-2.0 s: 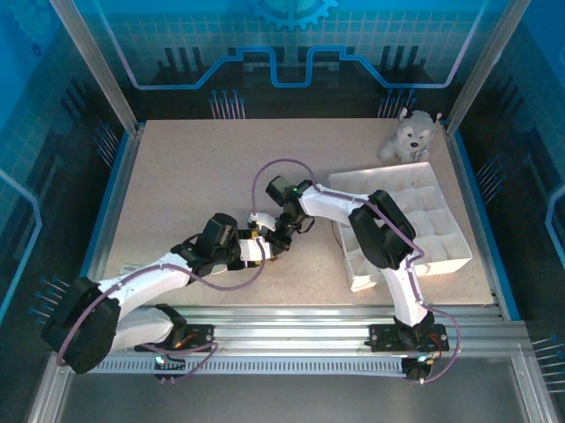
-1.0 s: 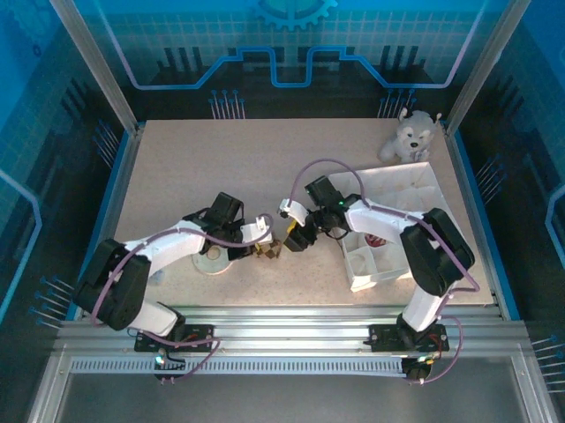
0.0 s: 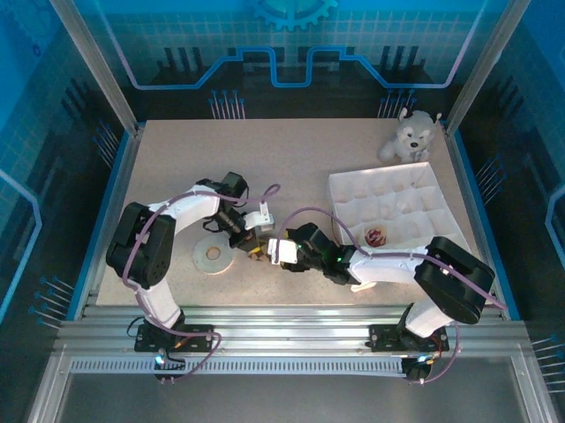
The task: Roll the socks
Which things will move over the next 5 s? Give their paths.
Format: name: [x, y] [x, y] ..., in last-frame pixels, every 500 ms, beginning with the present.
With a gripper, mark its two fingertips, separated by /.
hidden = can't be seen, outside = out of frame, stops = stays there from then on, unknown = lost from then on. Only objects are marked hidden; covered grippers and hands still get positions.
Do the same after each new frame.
brown argyle socks: [262, 250] [260, 247] [255, 240] [255, 233] [257, 226] [268, 219] [268, 207] [268, 200] [273, 196] [280, 196] [286, 196]
white compartment organizer: [396, 224] [396, 224] [396, 224] [396, 224] [396, 224] [396, 224] [396, 224] [396, 224] [393, 223] [383, 222] [374, 221]
red patterned sock roll: [375, 237] [375, 237] [375, 237] [375, 237] [375, 237] hidden [375, 237] [375, 237] [372, 237] [363, 236] [355, 235]
robot's left gripper: [257, 249]/[257, 249] [259, 247]/[259, 247] [259, 244]/[259, 244] [257, 243]/[257, 243] [250, 208]/[260, 225] [239, 186]/[255, 208] [256, 196]/[265, 224] [266, 192]/[270, 212] [270, 201]/[270, 202] [282, 193]/[283, 194] [285, 197]/[286, 198]
robot's right gripper: [283, 255]/[286, 236] [272, 261]/[271, 243] [270, 257]/[268, 239] [267, 245]/[267, 240] [266, 237]/[267, 233] [275, 224]/[276, 222] [276, 208]/[277, 205] [274, 209]/[275, 206] [278, 206]/[279, 198] [326, 190]/[342, 184] [316, 222]/[332, 219]

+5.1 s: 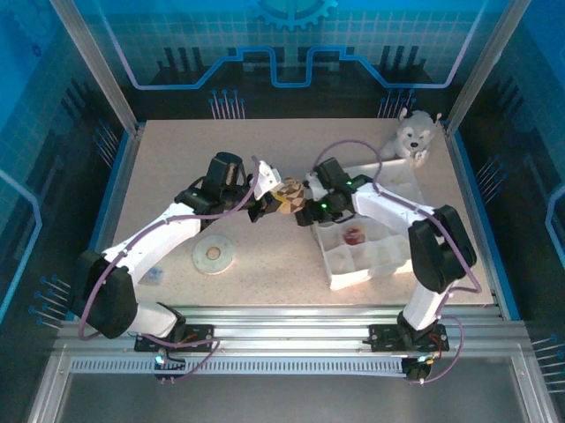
brown argyle socks: [288, 196] [291, 192] [324, 197] [343, 199] [339, 195] [338, 193] [339, 193] [346, 198] [356, 214] [351, 220] [344, 217]
white compartment organizer: [372, 221] [357, 220] [351, 219] [351, 219] [351, 219] [351, 219] [351, 219] [351, 219] [352, 219] [354, 219] [354, 213]
red patterned sock roll: [353, 235] [336, 233] [329, 232] [329, 232] [329, 232] [329, 232] [329, 232] [329, 232] [329, 232] hidden hidden
robot's left gripper: [284, 198]/[284, 199] [272, 186]/[273, 187] [323, 202]/[323, 203] [345, 202]/[345, 203] [335, 196]/[336, 197] [332, 200]/[332, 201] [333, 195]/[334, 195] [342, 202]/[343, 203] [348, 220]/[349, 221] [343, 225]/[343, 226] [338, 221]/[339, 222]
robot's right gripper: [300, 220]/[316, 217] [287, 195]/[302, 192] [360, 192]/[374, 193] [370, 211]/[382, 212] [373, 215]/[384, 215] [375, 215]/[384, 216] [365, 217]/[375, 216] [380, 211]/[393, 212] [406, 213]/[422, 217] [406, 221]/[416, 224] [407, 222]/[410, 223]

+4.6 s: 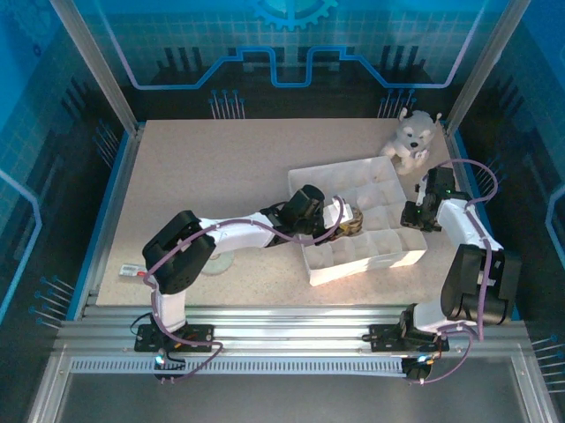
brown argyle socks: [350, 221] [344, 216] [344, 213] [351, 214] [356, 210] [351, 212] stops
white compartment organizer: [354, 219] [354, 213] [353, 210] [351, 208] [350, 206] stops
robot's left gripper: [342, 224]/[343, 225] [338, 221]/[338, 222] [335, 217]/[336, 217] [344, 217]/[344, 218] [349, 213]/[350, 214] [343, 216]/[345, 221] [341, 208]/[346, 223] [335, 195]/[342, 211] [258, 164]/[275, 177] [194, 185]/[222, 190] [183, 192]/[212, 194]
robot's right gripper: [407, 222]/[415, 224] [407, 222]/[410, 223] [405, 222]/[408, 222] [402, 222]/[403, 222] [400, 222]/[401, 222] [397, 221]/[404, 221] [398, 210]/[406, 211] [379, 203]/[387, 204] [410, 201]/[439, 206] [423, 205]/[455, 215] [383, 200]/[413, 200]

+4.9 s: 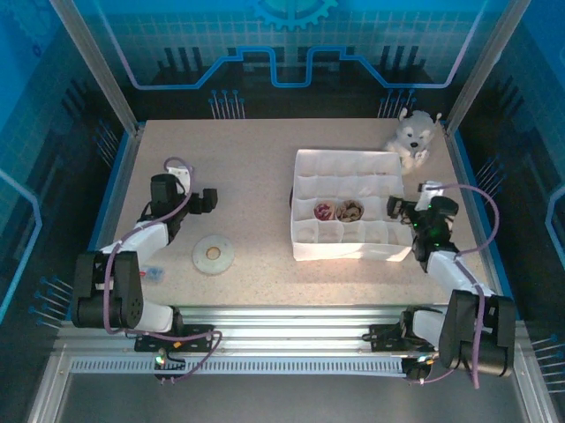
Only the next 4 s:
brown argyle socks: [350, 211] [344, 207] [343, 204] [346, 207] [340, 207] [320, 204] [313, 203] [306, 201] [301, 200]
white compartment organizer: [350, 205] [342, 202] [340, 199] [345, 201] [341, 202] [320, 199] [314, 198] [308, 197] [303, 197]
red patterned sock roll: [324, 211] [319, 208] [318, 206] [321, 207] [315, 206] [295, 201] [289, 199] [282, 198] [277, 197]
robot's left gripper: [182, 189]/[211, 191] [186, 197]/[214, 199] [197, 195]/[225, 201] [195, 193]/[223, 198] [195, 193]/[224, 198] [195, 193]/[223, 198] [195, 192]/[224, 196] [192, 191]/[221, 194] [188, 197]/[217, 199]
robot's right gripper: [396, 197]/[426, 201] [373, 194]/[403, 192] [373, 189]/[405, 187] [385, 192]/[417, 194] [428, 197]/[460, 210] [384, 208]/[414, 212] [366, 209]/[395, 205] [368, 196]/[399, 193] [369, 196]/[399, 193]

